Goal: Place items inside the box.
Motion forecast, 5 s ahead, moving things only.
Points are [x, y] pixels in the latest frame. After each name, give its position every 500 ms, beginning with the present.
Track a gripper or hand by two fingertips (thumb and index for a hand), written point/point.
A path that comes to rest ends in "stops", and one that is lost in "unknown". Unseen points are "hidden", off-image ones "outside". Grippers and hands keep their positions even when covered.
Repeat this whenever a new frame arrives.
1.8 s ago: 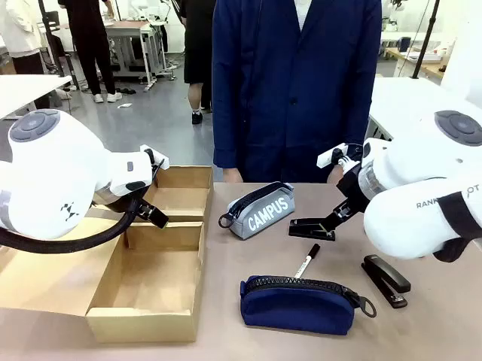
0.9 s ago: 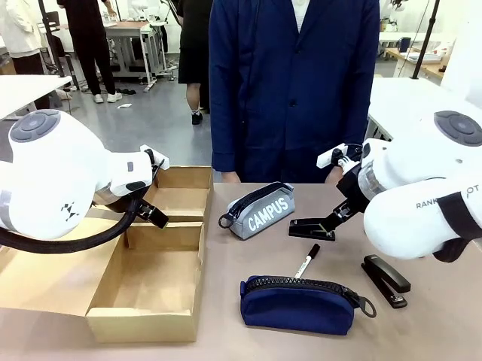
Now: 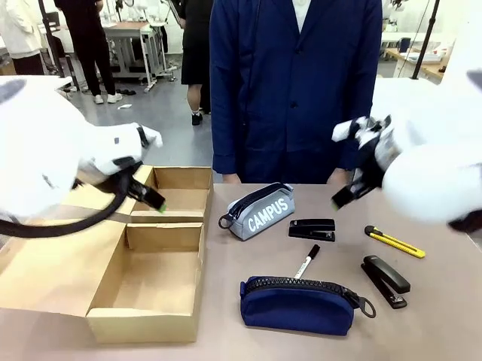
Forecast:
yellow utility knife: [395, 241] [395, 241] [395, 241] [395, 241] [395, 241] [395, 241] [395, 241] [347, 223] [267, 195] [188, 168] [179, 182]
hand on the left: [241, 192]/[235, 204] [241, 192]/[235, 204] [242, 192]/[236, 204] [242, 192]/[236, 204] [241, 192]/[235, 204] [239, 191]/[233, 203] [237, 189]/[231, 201] [223, 182]/[217, 191] [202, 172]/[194, 177] [182, 162]/[172, 162] outside
hand on the right: [327, 187]/[331, 199] [327, 187]/[332, 199] [327, 187]/[332, 199] [326, 187]/[331, 199] [319, 183]/[324, 194] [353, 201]/[365, 213] [382, 231]/[396, 242] [363, 220]/[371, 229] [326, 184]/[329, 193] [288, 148]/[286, 156] [299, 164]/[300, 174]
robot's left gripper: [167, 211]/[140, 196] [91, 163]/[68, 163] outside outside outside stops
robot's right gripper: [359, 196]/[331, 210] [432, 164]/[408, 151] outside outside outside outside outside outside outside outside [439, 191]/[437, 197]

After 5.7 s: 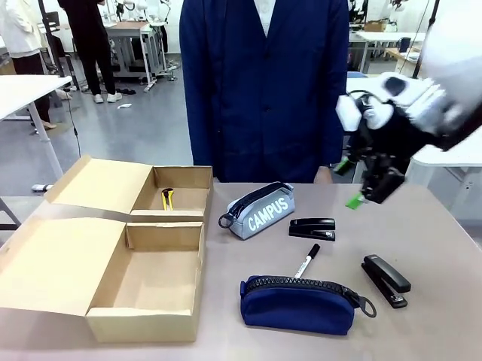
small black stapler: [312, 229] [299, 214] [287, 200] [274, 185] [262, 171] [249, 156] [209, 166] [158, 197] [157, 202] stops
hand on the left: outside outside outside outside outside outside [220, 164]/[208, 178] [168, 198]/[155, 205] [182, 199]/[171, 208] [213, 194]/[205, 204] outside
hand on the right: [314, 187]/[319, 198] [307, 175]/[310, 186] [300, 164]/[301, 175] [293, 152]/[292, 164] [286, 141]/[283, 152] [279, 129]/[274, 141] [294, 147]/[291, 158] [321, 185]/[326, 196] [319, 186]/[323, 198] [315, 186]/[319, 197] [314, 185]/[318, 197]
robot's right gripper: [343, 178]/[351, 207] [330, 175]/[340, 204] [311, 165]/[325, 197] [288, 166]/[304, 196] [350, 158]/[360, 195] [350, 158]/[360, 195] [350, 158]/[360, 195] [372, 166]/[380, 204] [314, 166]/[325, 200] [260, 178]/[274, 205] [260, 180]/[272, 205]

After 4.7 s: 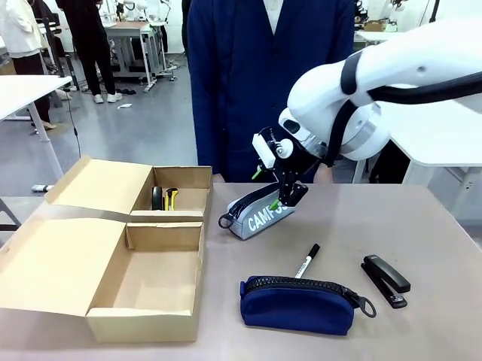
white marker with black cap: [307, 262] [307, 262] [307, 262] [307, 262] [307, 262] [307, 262] [307, 262] [305, 255] [285, 198] [237, 158] [193, 182]
gray CAMPUS pencil case: [260, 210] [260, 210] [260, 211] [261, 211] [261, 211] [300, 185] [423, 173] hidden [479, 224] [476, 228] [407, 208]
hand on the left: [225, 192]/[219, 203] outside outside outside [234, 194]/[228, 205] [235, 193]/[229, 204] [234, 191]/[227, 203] [235, 185]/[228, 197] [258, 165]/[252, 186] [241, 153]/[242, 167] [189, 184]/[185, 185]
hand on the right: [313, 186]/[318, 197] [314, 185]/[319, 196] [314, 185]/[319, 197] [315, 186]/[319, 197] [322, 185]/[327, 196] [329, 183]/[333, 195] [300, 209]/[304, 224] [296, 227]/[301, 246] [286, 175]/[283, 195] [284, 149]/[277, 163] outside
robot's right gripper: [256, 182]/[270, 209] [261, 179]/[273, 203] [258, 194]/[262, 202] [261, 202]/[261, 203] [260, 200]/[262, 204] [289, 182]/[290, 186] [441, 158]/[440, 162] outside outside outside [419, 200]/[423, 202]

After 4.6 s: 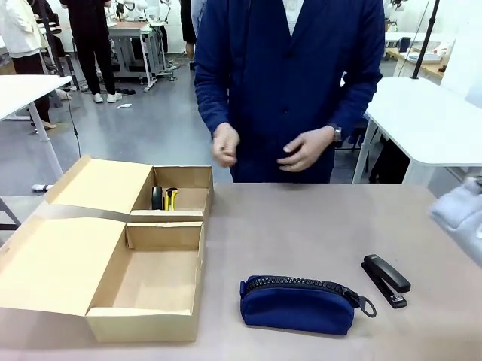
white marker with black cap: [224, 153] [185, 189] [188, 196] [191, 204] hidden hidden hidden hidden hidden hidden hidden
gray CAMPUS pencil case: [474, 229] [390, 203] [320, 206] [249, 209] [200, 219] [166, 235] [154, 253] [148, 258] [143, 260] [145, 266] [141, 268]
hand on the left: [232, 153]/[234, 162] [178, 192]/[172, 191] [200, 171]/[195, 173] [223, 150]/[217, 155] outside outside outside outside outside outside outside
hand on the right: [285, 150]/[278, 162] outside outside outside outside outside outside outside outside [316, 169]/[320, 178] [310, 198]/[319, 208]
robot's right gripper: outside [391, 187]/[395, 188] [330, 183]/[331, 183] [271, 198]/[268, 196] [174, 221]/[168, 218] [184, 224]/[179, 221] [172, 245]/[167, 241] [166, 239]/[160, 236] [162, 245]/[156, 243] [165, 251]/[159, 249] [140, 262]/[134, 260]

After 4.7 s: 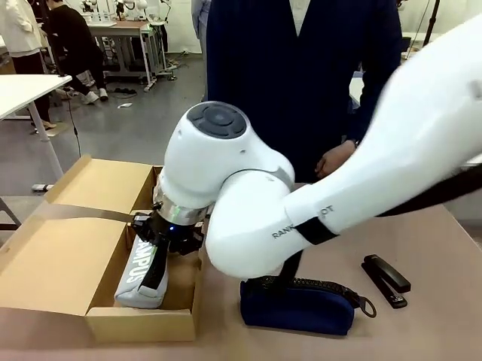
gray CAMPUS pencil case: [145, 269] [138, 267] [131, 266] stops
navy blue pencil case: [299, 305] [299, 305] [299, 305] [299, 305] hidden hidden hidden [182, 187] [187, 198] stops
cardboard box with hinged lid: [108, 275] [104, 272] [99, 268] stops
hand on the left: outside outside outside [238, 177]/[231, 189] [254, 158]/[244, 172] [267, 143]/[255, 158] outside [182, 178]/[167, 185] [195, 190]/[175, 199] [195, 185]/[172, 193] [238, 168]/[232, 173]
hand on the right: [316, 169]/[320, 178] [306, 217]/[319, 228] [295, 265]/[317, 278] [289, 294]/[316, 308] outside outside outside outside outside [324, 186]/[328, 197] [317, 186]/[322, 197]
robot's right gripper: [159, 254]/[154, 252] [131, 261]/[126, 259] [144, 269]/[113, 259] [144, 267]/[109, 254] [146, 265]/[106, 251] [144, 265]/[103, 251] [182, 238]/[133, 221] [225, 226]/[188, 180] [183, 233]/[136, 197] [300, 189]/[285, 132] outside

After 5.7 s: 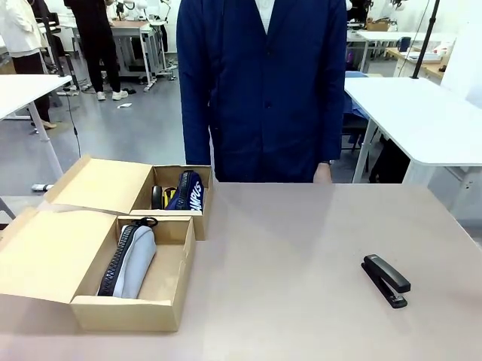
cardboard box with hinged lid: [139, 194] [139, 194] [139, 194] [139, 194] [156, 194] [172, 195] [172, 198] stops
hand on the left: outside outside outside [138, 153]/[142, 163] [169, 144]/[159, 155] [201, 140]/[180, 149] [208, 160]/[195, 160] [211, 165]/[200, 167] [210, 155]/[203, 158] [216, 165]/[211, 172] [226, 190]/[220, 201]
hand on the right: [313, 184]/[318, 196] [314, 184]/[319, 196] [300, 165]/[300, 176] [222, 178]/[212, 190] [205, 185]/[192, 203] [204, 187]/[194, 211] [199, 186]/[201, 206] [202, 193]/[206, 211] [220, 187]/[222, 202] [260, 181]/[262, 191] [302, 178]/[308, 183]
robot's right gripper: outside outside outside [434, 193]/[430, 150] [413, 233]/[382, 205] [412, 242]/[379, 220] [399, 275]/[362, 262] [407, 293]/[366, 285] [388, 290]/[375, 287] [384, 286]/[377, 285] [386, 286]/[370, 282]

